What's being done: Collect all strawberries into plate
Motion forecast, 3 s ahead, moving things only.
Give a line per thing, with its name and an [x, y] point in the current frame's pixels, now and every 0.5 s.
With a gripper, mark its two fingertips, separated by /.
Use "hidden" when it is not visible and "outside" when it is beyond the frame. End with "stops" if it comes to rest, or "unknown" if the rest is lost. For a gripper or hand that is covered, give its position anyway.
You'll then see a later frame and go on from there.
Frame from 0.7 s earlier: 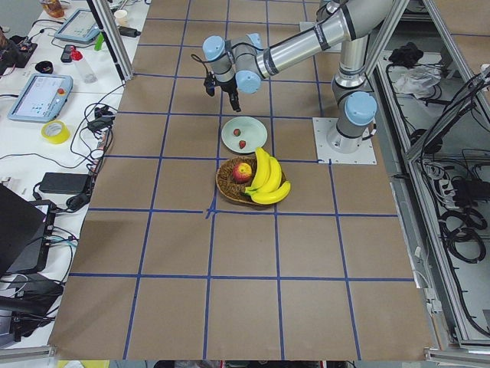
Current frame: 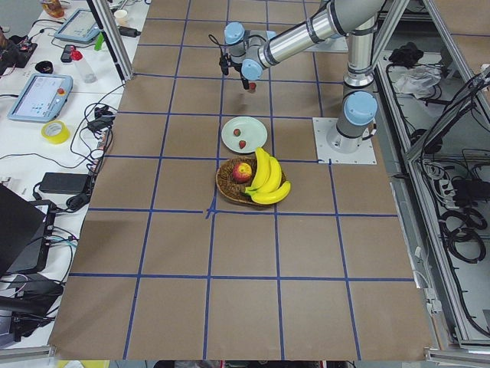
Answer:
red strawberry: [252, 87] [246, 85] [241, 82] [237, 94] [234, 116] [239, 120] [244, 123]
robot's left gripper: [251, 91]/[248, 77] [256, 92]/[254, 82] [250, 86]/[249, 81] [235, 96]/[233, 91] [239, 122]/[238, 117] [246, 130]/[242, 120] [226, 114]/[222, 99]

